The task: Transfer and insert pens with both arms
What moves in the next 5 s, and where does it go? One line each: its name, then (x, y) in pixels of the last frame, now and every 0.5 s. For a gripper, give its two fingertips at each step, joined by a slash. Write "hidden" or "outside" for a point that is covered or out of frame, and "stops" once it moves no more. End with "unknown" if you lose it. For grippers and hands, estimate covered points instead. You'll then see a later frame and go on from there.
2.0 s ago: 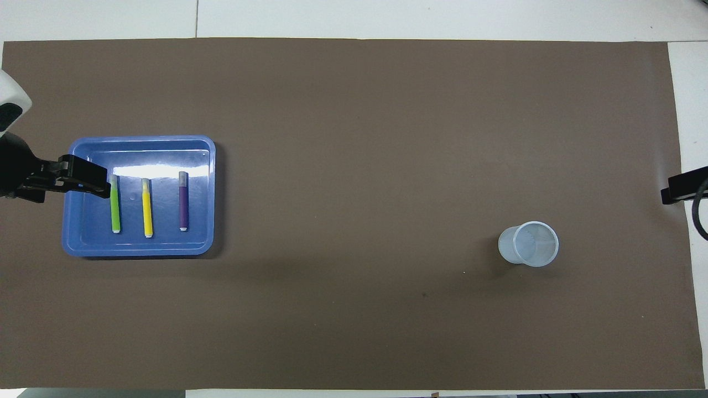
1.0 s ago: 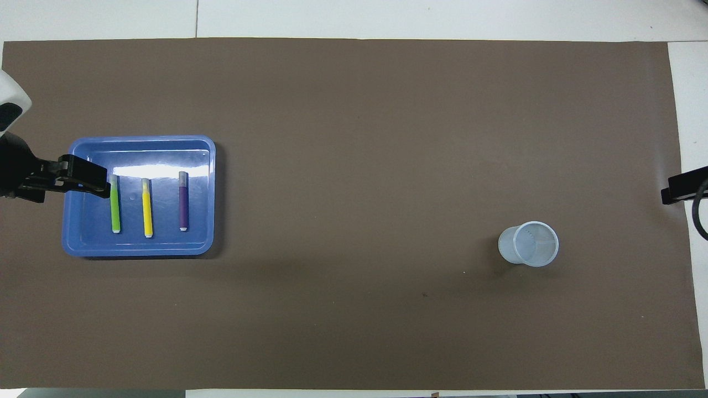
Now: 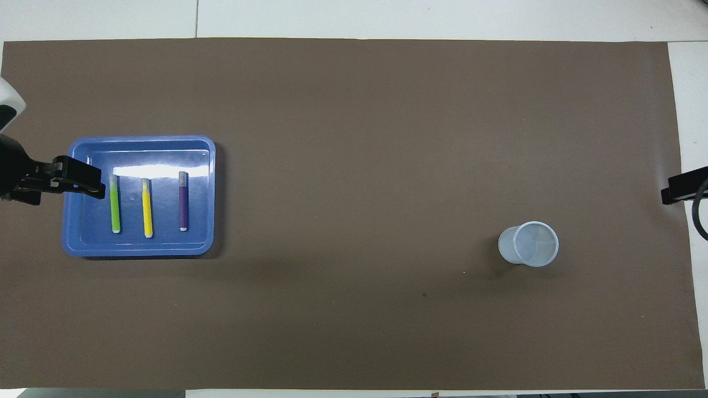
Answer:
green pen: (115, 203) (115, 203) (115, 203) (115, 203) (115, 203) (115, 203) (115, 203) (111, 199) (119, 194) (155, 197) (205, 205)
robot's left gripper: (102, 193)/(42, 198) (91, 207)/(41, 213) (117, 190)/(75, 196) (128, 189)/(89, 194) (131, 195)/(95, 200) (127, 199)/(105, 202) (120, 199)/(114, 200) (119, 198)/(112, 199) (116, 181)/(108, 184) (164, 187)/(157, 193) (228, 202)/(223, 212)

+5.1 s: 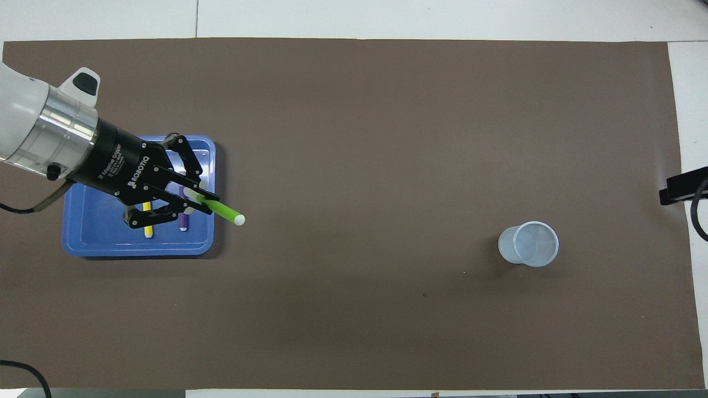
green pen: (215, 207) (368, 226) (398, 239) (413, 262) (409, 262) (406, 261) (406, 259) (405, 258) (427, 252) (496, 242) (540, 233)
robot's left gripper: (246, 207)/(241, 217) (365, 223)/(365, 234) (404, 245)/(405, 256) (410, 257)/(411, 268) (406, 256)/(407, 267) (406, 254)/(407, 265) (406, 253)/(407, 264) (404, 252)/(406, 262) (402, 242)/(406, 271) (386, 219)/(394, 279) (331, 211)/(327, 268)
robot's right gripper: (695, 197)/(637, 196) (594, 195)/(558, 174) (526, 201)/(494, 166) (469, 227)/(430, 195) (457, 252)/(414, 224) (437, 273)/(393, 252) (430, 266)/(401, 252) (421, 261)/(411, 256) (431, 255)/(422, 250) (528, 237)/(517, 236) (569, 233)/(558, 235)

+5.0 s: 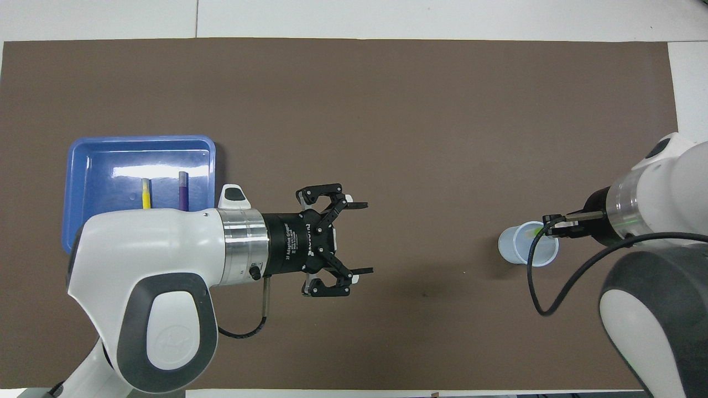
green pen: (540, 232) (544, 245) (526, 247) (528, 250) (528, 250) (528, 250) (528, 250) (528, 250) (528, 250) (528, 250) hidden
yellow pen: (147, 208) hidden (147, 208) (147, 208) (147, 208) (147, 208) (147, 208) (146, 208) (141, 208) (149, 201) (217, 210)
robot's left gripper: (336, 211)/(334, 268) (286, 210)/(273, 261) (223, 216)/(190, 253) (162, 209)/(119, 224) (149, 198)/(108, 198) (161, 201)/(124, 200) (162, 203)/(133, 202) (152, 200)/(145, 200) (147, 200)/(140, 200) (160, 190)/(153, 194) (216, 202)/(210, 210)
robot's right gripper: (568, 232)/(557, 234) (561, 248)/(551, 250) (582, 240)/(540, 247) (556, 243)/(514, 238) (481, 206)/(454, 175) (433, 190)/(419, 148) (423, 190)/(410, 148) (422, 187)/(410, 143) (410, 193)/(396, 150) (415, 185)/(403, 141) (391, 189)/(379, 144)

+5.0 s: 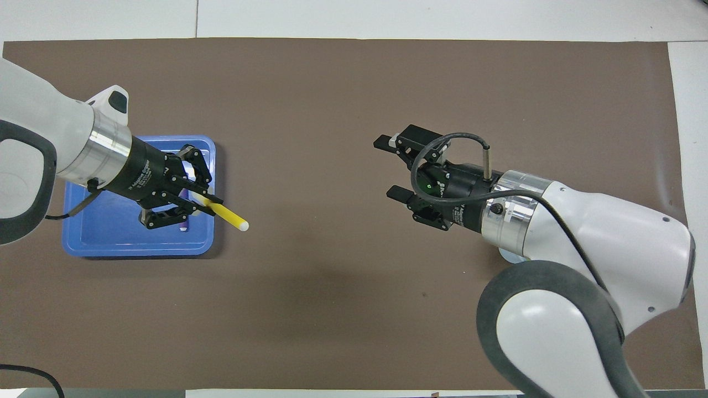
yellow pen: (220, 210) (274, 213) (311, 224) (320, 228) (321, 225) (321, 223) (325, 221) (349, 222) (403, 228) (461, 235) (519, 241)
robot's left gripper: (219, 203)/(214, 211) (284, 208)/(281, 218) (312, 220)/(309, 230) (315, 223)/(313, 233) (315, 220)/(313, 230) (315, 217)/(313, 227) (316, 214)/(313, 230) (302, 186)/(291, 242) (239, 188)/(213, 233) (192, 202)/(151, 219) (196, 203)/(157, 208)
robot's right gripper: (389, 189)/(377, 144) (363, 207)/(345, 165) (355, 233)/(321, 199) (351, 231)/(321, 203) (346, 236)/(316, 210) (329, 228)/(321, 221) (330, 227)/(323, 221) (353, 226)/(346, 221) (439, 235)/(431, 232) (512, 229)/(503, 229) (552, 241)/(543, 243)

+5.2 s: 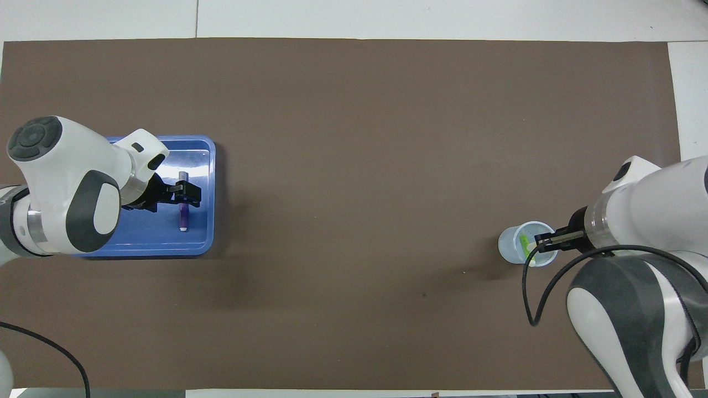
purple pen: (184, 201) (184, 201) (184, 201) (184, 201) (177, 201) (166, 203) (203, 216) (247, 226) (285, 229) (316, 230) (317, 228)
robot's left gripper: (200, 203)/(162, 207) (203, 201)/(166, 202) (202, 193)/(171, 195) (192, 193)/(182, 193) (186, 191)/(179, 192) (168, 193)/(160, 195) (208, 206)/(201, 213) (276, 225)/(272, 234) (309, 229)/(306, 238) (310, 225)/(308, 235) (310, 223)/(308, 232)
robot's right gripper: (559, 244)/(550, 246) (564, 248)/(541, 252) (558, 232)/(513, 239) (503, 222)/(467, 208) (453, 203)/(425, 174) (392, 189)/(374, 152) (377, 195)/(358, 158) (357, 208)/(335, 173) (346, 239)/(317, 207) (346, 241)/(318, 218) (333, 233)/(324, 226)

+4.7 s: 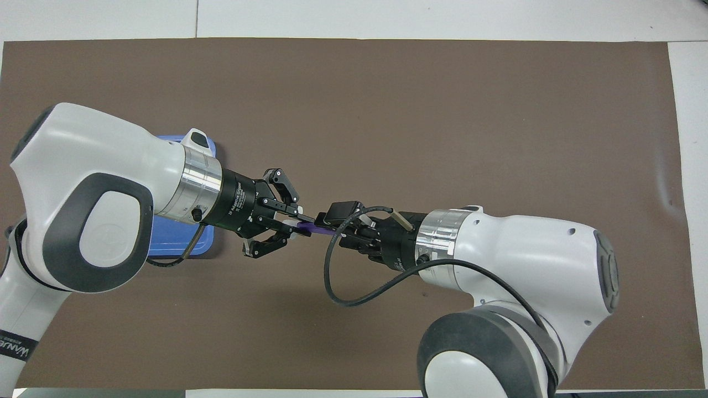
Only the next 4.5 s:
purple pen: (316, 229) (317, 228) (406, 222) (516, 220) (551, 238) (539, 241) stops
robot's left gripper: (310, 223)/(308, 233) (310, 223)/(308, 232) (312, 204)/(302, 245) (296, 189)/(281, 241) (291, 182)/(276, 235) (225, 182)/(196, 225) (138, 197)/(83, 218) (109, 204)/(46, 206) (119, 196)/(59, 197) (116, 202)/(55, 203)
robot's right gripper: (343, 239)/(319, 220) (332, 232)/(326, 227) (373, 233)/(365, 229) (538, 217)/(529, 217) (576, 234)/(567, 237) (580, 237)/(557, 244) (619, 208)/(566, 222) (687, 192)/(624, 197) outside/(650, 198) outside/(679, 195)

